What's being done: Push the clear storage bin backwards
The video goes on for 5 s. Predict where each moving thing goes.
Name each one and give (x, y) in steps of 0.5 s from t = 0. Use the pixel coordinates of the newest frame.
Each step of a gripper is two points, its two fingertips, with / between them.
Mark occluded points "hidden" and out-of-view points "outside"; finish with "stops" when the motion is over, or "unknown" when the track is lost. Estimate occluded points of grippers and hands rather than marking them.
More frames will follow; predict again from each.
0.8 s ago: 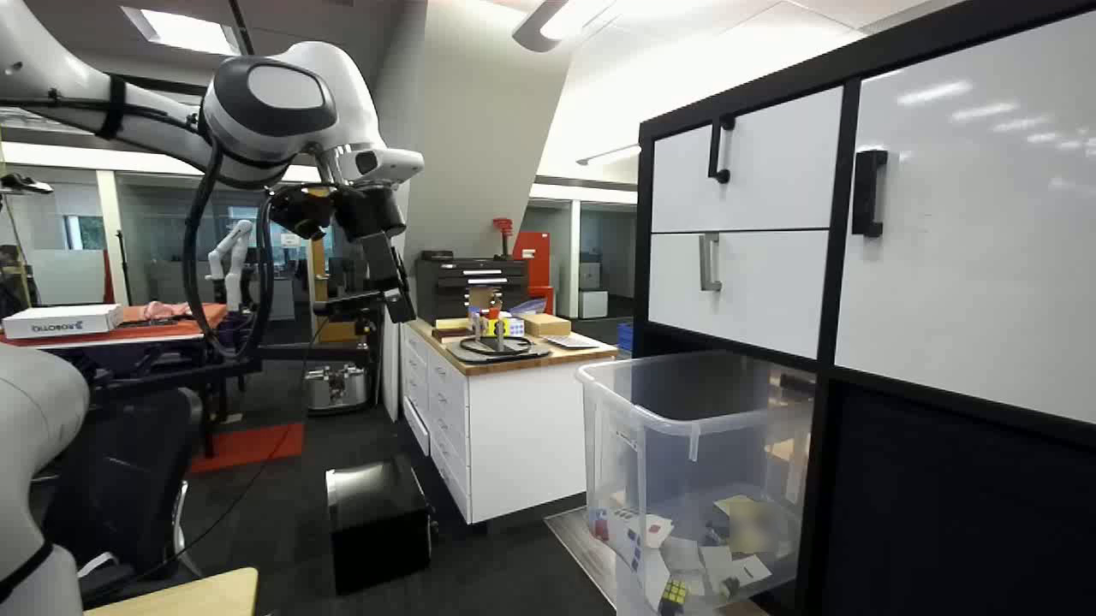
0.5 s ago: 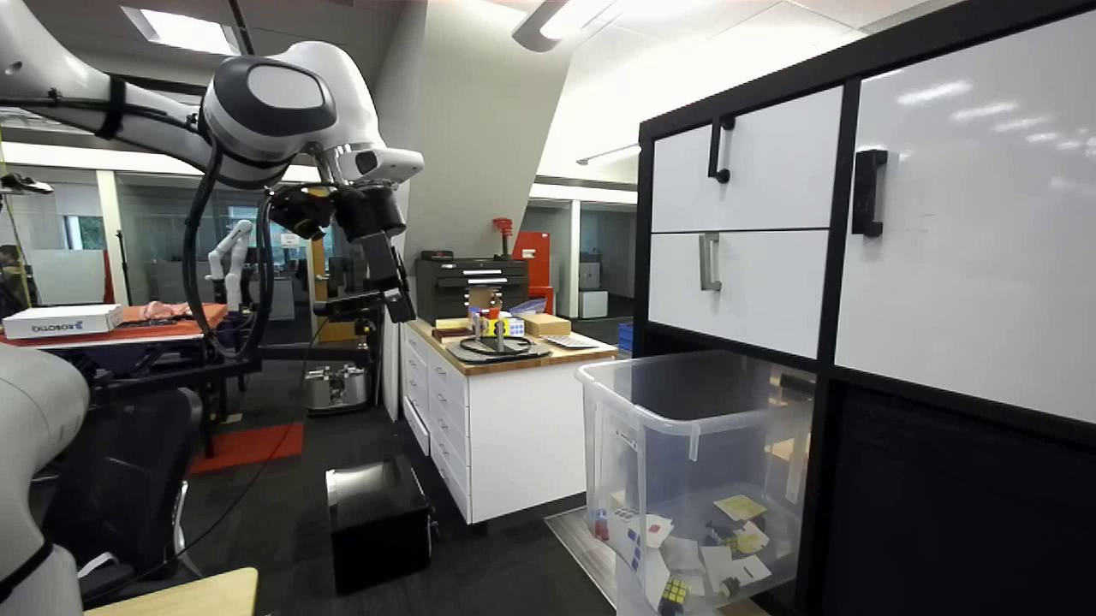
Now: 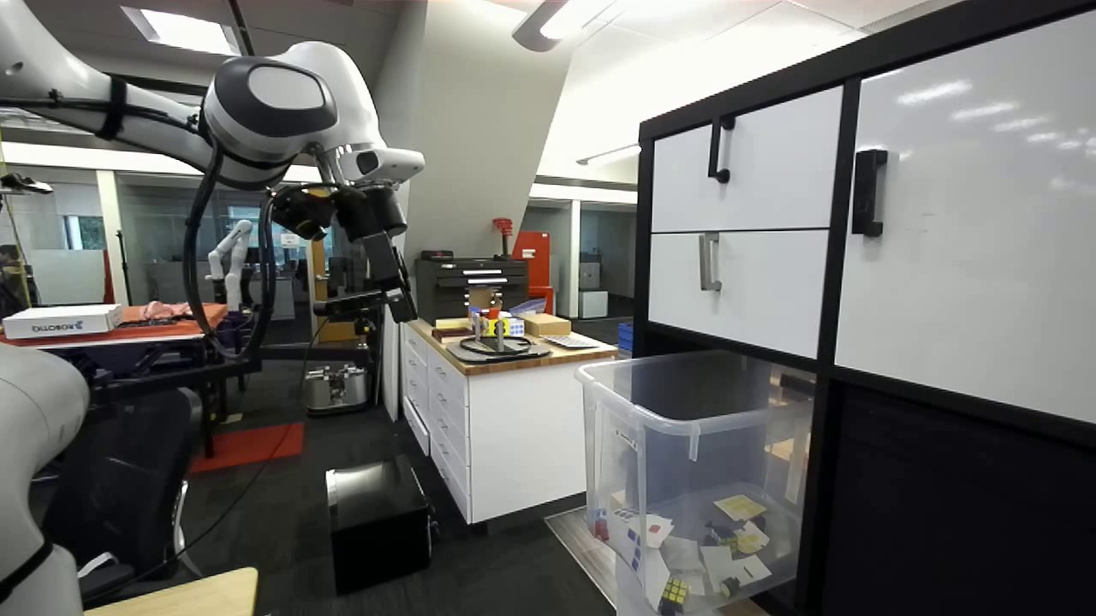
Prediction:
clear storage bin: (699, 486) (699, 486) (699, 486) (699, 486) (699, 486) (699, 486) (699, 486) (699, 486) (704, 484) (718, 479) (732, 471)
black robot gripper: (408, 320)/(399, 315) (443, 347)/(434, 341) (502, 385)/(490, 373) (543, 405)/(527, 392) (562, 414)/(545, 400) (561, 425)/(544, 410) (573, 435)/(556, 420) (597, 440)/(580, 425) (616, 443)/(600, 428) (628, 441)/(614, 427) (646, 429)/(632, 417)

